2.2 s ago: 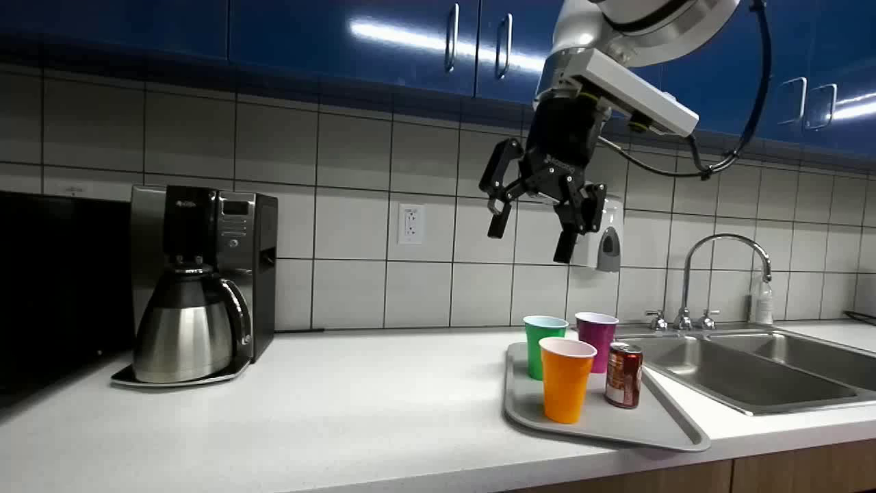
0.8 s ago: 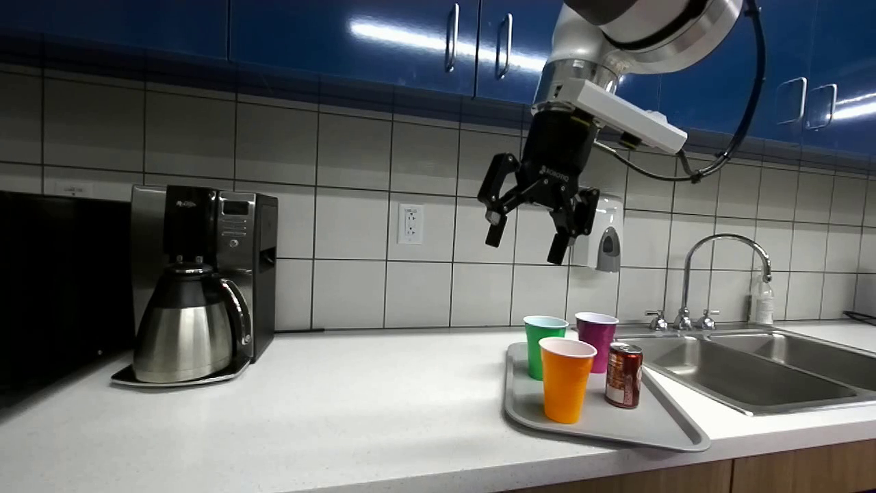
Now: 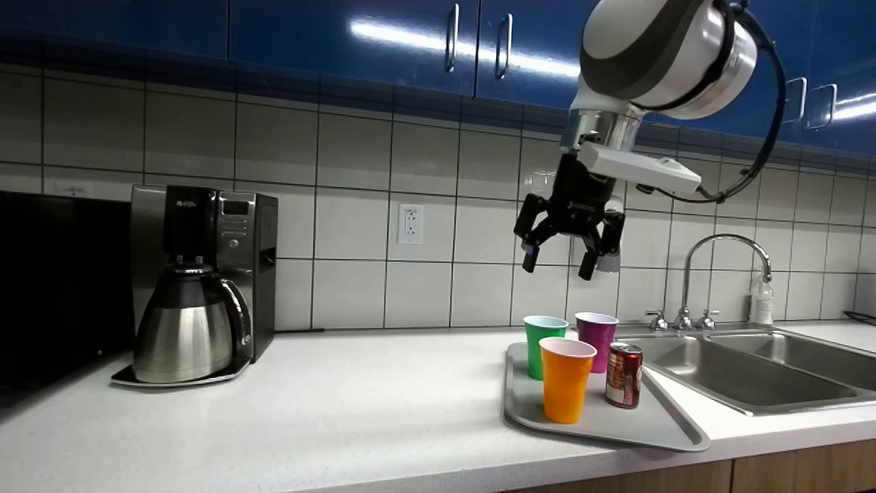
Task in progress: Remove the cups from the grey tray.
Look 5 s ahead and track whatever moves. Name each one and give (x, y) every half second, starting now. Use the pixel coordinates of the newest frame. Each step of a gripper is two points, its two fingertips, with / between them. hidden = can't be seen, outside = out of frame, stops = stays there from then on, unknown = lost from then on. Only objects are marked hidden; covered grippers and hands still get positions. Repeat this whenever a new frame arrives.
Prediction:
orange plastic cup: (565, 379) (565, 379) (565, 379) (565, 379) (565, 379) (562, 379) (556, 369) (541, 346) (510, 329) (479, 336) (456, 356)
gripper: (581, 277)/(530, 271) (586, 297)/(537, 293) (584, 324)/(537, 321) (577, 344)/(530, 344) (559, 355)/(516, 356) (542, 364)/(526, 364) (536, 358)/(533, 358) (523, 324)/(520, 324) (492, 305)/(489, 305) (457, 316)/(455, 316) (436, 341)/(434, 342)

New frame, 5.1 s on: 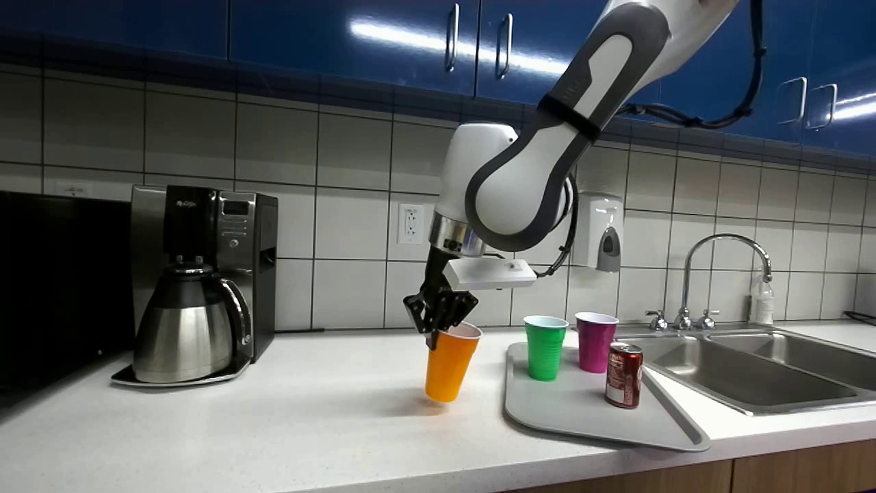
orange plastic cup: (450, 362) (438, 375) stops
gripper: (431, 347)/(429, 347) (420, 362)/(413, 364) (427, 356)/(396, 363) (430, 344)/(387, 353) (433, 324)/(391, 331) (457, 303)/(415, 309) (497, 299)/(457, 305) (542, 301)/(502, 306) (570, 300)/(530, 307) (569, 311)/(529, 318) (555, 321)/(516, 328)

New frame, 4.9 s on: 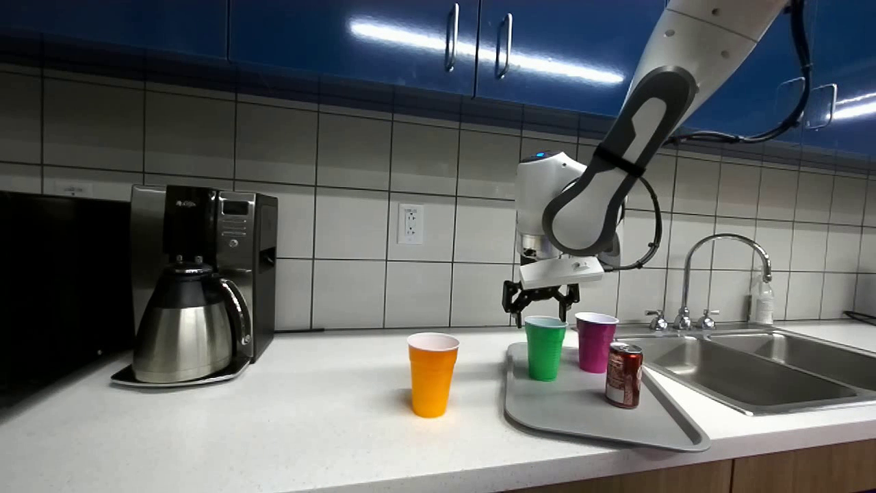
green plastic cup: (545, 346) (545, 346) (545, 348) (548, 336) (551, 323) (537, 312) (511, 312) (481, 319) (465, 337) (459, 346) (458, 346)
gripper: (559, 319)/(520, 326) (544, 328)/(507, 336) (532, 334)/(517, 337) (533, 325)/(532, 326) (536, 309)/(534, 310) (521, 296)/(520, 297) (495, 297)/(494, 297) (464, 302)/(463, 302) (447, 326)/(445, 326) (449, 334)/(435, 338) (462, 323)/(427, 331)

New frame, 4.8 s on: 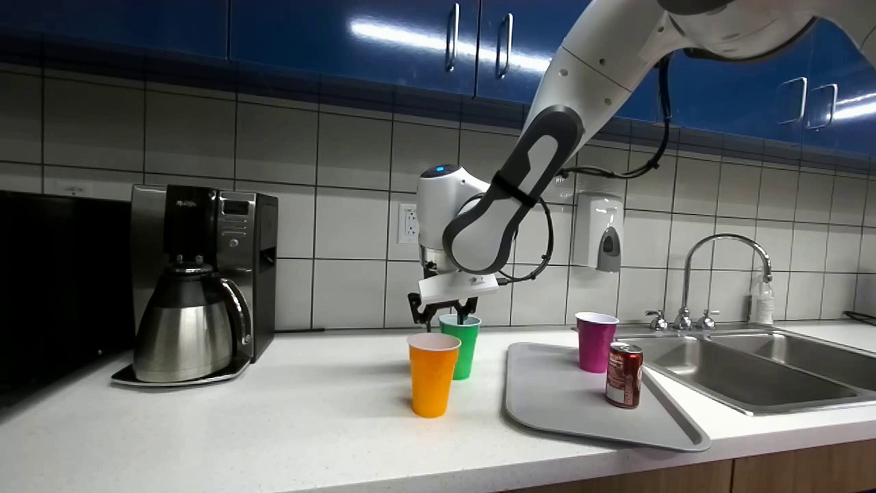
gripper: (458, 328)/(430, 335) (465, 314)/(427, 322) (478, 292)/(440, 299) (513, 280)/(475, 286) (559, 282)/(519, 288) (599, 289)/(558, 295) (618, 296)/(577, 302) (615, 311)/(574, 315) (601, 308)/(561, 311) (597, 320)/(558, 322) (588, 328)/(567, 329)

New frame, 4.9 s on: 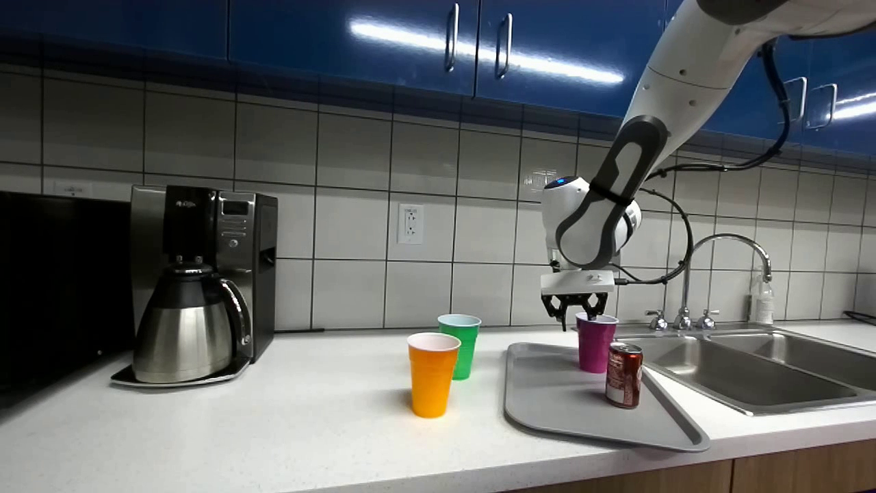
purple plastic cup: (595, 341) (601, 340) (600, 330) (587, 318) (561, 307) (529, 311) (502, 315) (492, 321) (483, 326) stops
gripper: (589, 327)/(565, 329) (584, 327)/(582, 328) (584, 316)/(582, 317) (573, 305)/(572, 306) (546, 295)/(545, 295) (511, 297)/(510, 297) (486, 306)/(485, 306) (476, 312)/(474, 312) (482, 310)/(465, 310) (491, 304)/(458, 305) (490, 294)/(457, 295)

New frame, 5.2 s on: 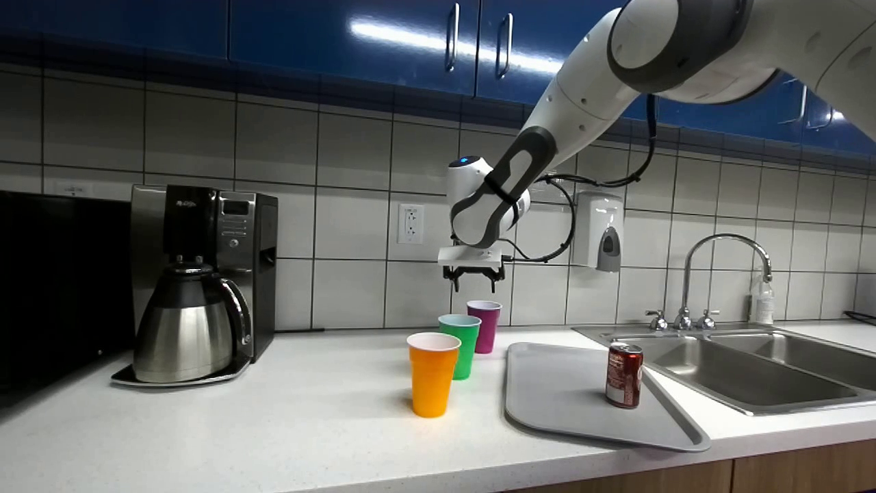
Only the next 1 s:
gripper: (492, 290)/(459, 290) (504, 284)/(468, 284) (525, 276)/(487, 277)

